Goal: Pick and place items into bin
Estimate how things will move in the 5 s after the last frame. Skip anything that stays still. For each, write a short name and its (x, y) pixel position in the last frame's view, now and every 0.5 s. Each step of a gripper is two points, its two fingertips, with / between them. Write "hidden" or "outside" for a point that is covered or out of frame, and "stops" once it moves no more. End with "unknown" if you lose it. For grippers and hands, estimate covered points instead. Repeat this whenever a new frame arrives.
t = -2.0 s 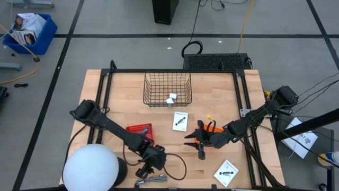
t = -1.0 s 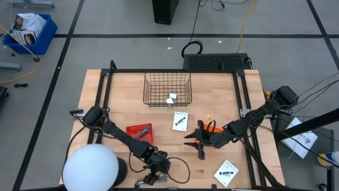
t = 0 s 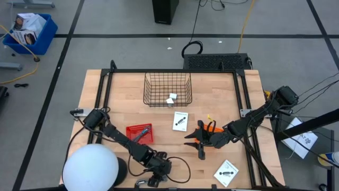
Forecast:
grey bundled cable: (151, 180) (153, 171) (150, 164) (149, 160) (149, 158) (149, 157) (150, 157) (150, 156) (150, 155) hidden hidden
robot's left gripper: (164, 170)/(162, 179) (162, 170)/(162, 171) (163, 167)/(163, 167) (164, 161)/(163, 161) (165, 159)/(164, 163) (161, 159)/(160, 169) (161, 156)/(159, 165) (159, 158)/(158, 166) (160, 161)/(160, 162) (160, 157)/(160, 157) (160, 149)/(160, 150)

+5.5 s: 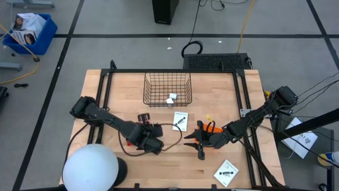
robot's left gripper: (152, 129)/(152, 129) (146, 127)/(146, 128) (142, 126)/(142, 127) (145, 127)/(145, 128) (145, 127)/(146, 128) (146, 126)/(147, 129) (159, 127)/(159, 129) (167, 120)/(167, 123) (171, 120)/(172, 122) (173, 123)/(173, 126) (174, 124)/(174, 127)

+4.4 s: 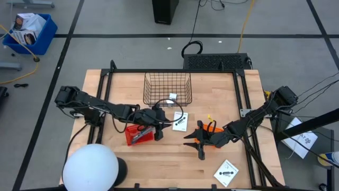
robot's left gripper: (171, 122)/(172, 125) (174, 123)/(175, 126) (174, 125)/(174, 128) (174, 126)/(174, 128) (174, 125)/(174, 128) (175, 126)/(175, 128) (176, 129)/(176, 131) (176, 133)/(176, 134) (176, 132)/(176, 132) (177, 126)/(177, 126) (176, 126)/(177, 127)
robot's right gripper: (184, 143)/(184, 138) (183, 143)/(184, 138) (183, 143)/(184, 138) (183, 143)/(183, 138) (181, 141)/(182, 136) (181, 140)/(182, 136) (182, 139)/(182, 139) (183, 140)/(183, 140) (185, 135)/(185, 135) (183, 123)/(183, 123) (179, 122)/(179, 122)

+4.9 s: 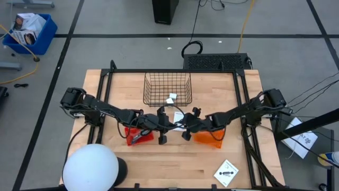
flat white box with green edge: (180, 121) (180, 121) (180, 130) (178, 138) (175, 152) (174, 155) (175, 154) (175, 154) (175, 154) (174, 153) (173, 151)
robot's left gripper: (177, 126)/(177, 127) (175, 126)/(175, 127) (171, 137)/(171, 138) (167, 147)/(167, 148) (165, 150)/(165, 151) (164, 153)/(164, 154) (167, 146)/(167, 146) (169, 140)/(169, 140) (174, 145)/(174, 145) (168, 149)/(168, 149) (163, 150)/(163, 150)
robot's right gripper: (179, 122)/(179, 122) (177, 126)/(177, 126) (179, 135)/(179, 135) (176, 146)/(176, 146) (175, 161)/(175, 161) (174, 159)/(174, 159) (175, 154)/(175, 154) (180, 163)/(180, 163) (182, 167)/(182, 167) (178, 159)/(178, 159) (178, 157)/(178, 157)

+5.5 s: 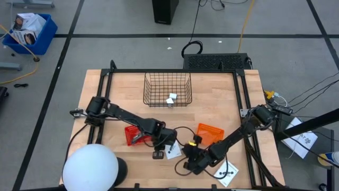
orange plastic basket: (209, 135) (205, 136) (200, 135) (198, 134) stops
robot's left gripper: (162, 150)/(162, 150) (163, 151)/(163, 152) (164, 151)/(164, 151) (163, 152)/(163, 152) (164, 152)/(164, 153) (168, 153)/(168, 154) (168, 155)/(168, 155) (167, 154)/(167, 155) (163, 149)/(163, 150) stops
robot's right gripper: (181, 149)/(181, 149) (180, 152)/(180, 152) (176, 154)/(176, 154) (175, 153)/(175, 153) (174, 152)/(174, 152) stops

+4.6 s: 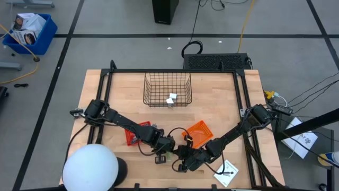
robot's left gripper: (164, 149)/(165, 151) (166, 149)/(166, 150) (167, 149)/(167, 151) (167, 149)/(167, 151) (165, 148)/(165, 149) (168, 144)/(168, 146) (165, 137)/(164, 139) (161, 132)/(160, 133) (159, 135)/(158, 137) (158, 137)/(157, 139) (155, 134)/(154, 135)
robot's right gripper: (172, 151)/(172, 151) (172, 151)/(172, 151) (172, 151)/(172, 151) (172, 151)/(172, 151) (175, 148)/(175, 148) (177, 148)/(177, 147) (177, 149)/(177, 143) (179, 155)/(177, 150) (174, 149)/(171, 144) (173, 146)/(169, 141) (172, 146)/(168, 142)

